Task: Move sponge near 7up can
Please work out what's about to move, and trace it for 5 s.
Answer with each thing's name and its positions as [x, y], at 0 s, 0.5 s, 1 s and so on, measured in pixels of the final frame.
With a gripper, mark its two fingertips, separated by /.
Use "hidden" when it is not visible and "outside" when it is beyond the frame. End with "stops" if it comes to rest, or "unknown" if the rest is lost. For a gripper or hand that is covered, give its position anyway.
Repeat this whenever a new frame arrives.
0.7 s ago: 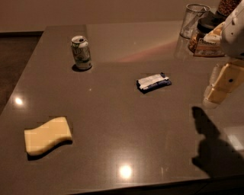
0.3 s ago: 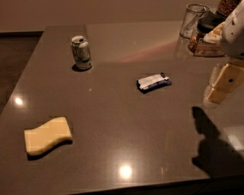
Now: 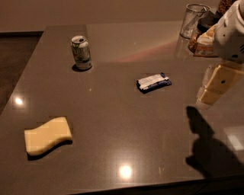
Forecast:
yellow sponge: [48, 136] [48, 136] [48, 136] [48, 136] [48, 136] [48, 136] [48, 136] [49, 134] [50, 127] [62, 109] [77, 83]
robot gripper: [202, 107]/[199, 95] [182, 116]/[179, 103] [154, 125]/[152, 110] [122, 135]/[121, 118] [91, 145]/[90, 125] [78, 148]/[77, 126] [64, 151]/[64, 128] [56, 148]/[56, 127] [59, 134]/[58, 121] [70, 115]/[69, 104] [85, 89]/[84, 80]

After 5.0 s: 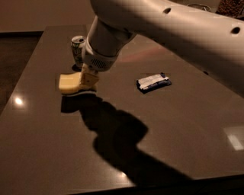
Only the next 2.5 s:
yellow sponge: [77, 83] [83, 73] [85, 68] [89, 66] [95, 66] [97, 68]
robot gripper: [85, 89]/[84, 80] [90, 78]/[88, 70] [92, 73]/[91, 65] [95, 70]/[94, 63] [100, 72]/[99, 64] [102, 74]/[101, 66]

